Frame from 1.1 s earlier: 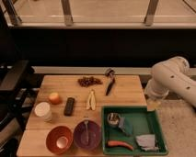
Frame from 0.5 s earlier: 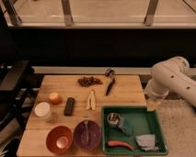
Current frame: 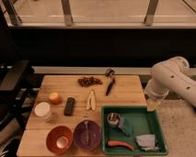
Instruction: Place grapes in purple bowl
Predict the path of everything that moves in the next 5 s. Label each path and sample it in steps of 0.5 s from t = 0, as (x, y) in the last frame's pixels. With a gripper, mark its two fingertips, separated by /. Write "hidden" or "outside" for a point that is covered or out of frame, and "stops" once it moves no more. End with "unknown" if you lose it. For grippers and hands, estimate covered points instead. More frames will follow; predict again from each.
robot's right gripper: (150, 111)/(146, 93) (150, 110)/(145, 92) (134, 100)/(129, 82) (120, 95)/(112, 79) (118, 95)/(110, 79) (104, 90)/(97, 76) (96, 83)/(88, 70) (94, 80)/(86, 68) (91, 81)/(83, 69) (91, 84)/(83, 73) (90, 87)/(83, 78)

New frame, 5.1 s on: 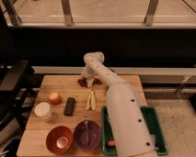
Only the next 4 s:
bunch of dark red grapes: (89, 82) (89, 82) (88, 87) (86, 91) (86, 95) (86, 98) (85, 106) (83, 119) (83, 127)
robot's right gripper: (89, 86)/(83, 79) (86, 83)/(86, 82) (86, 80)/(86, 79) (85, 86)/(85, 85) (85, 97)/(85, 96) (85, 97)/(85, 96) (84, 103)/(83, 101) (82, 121)/(79, 117) (85, 135)/(77, 117)

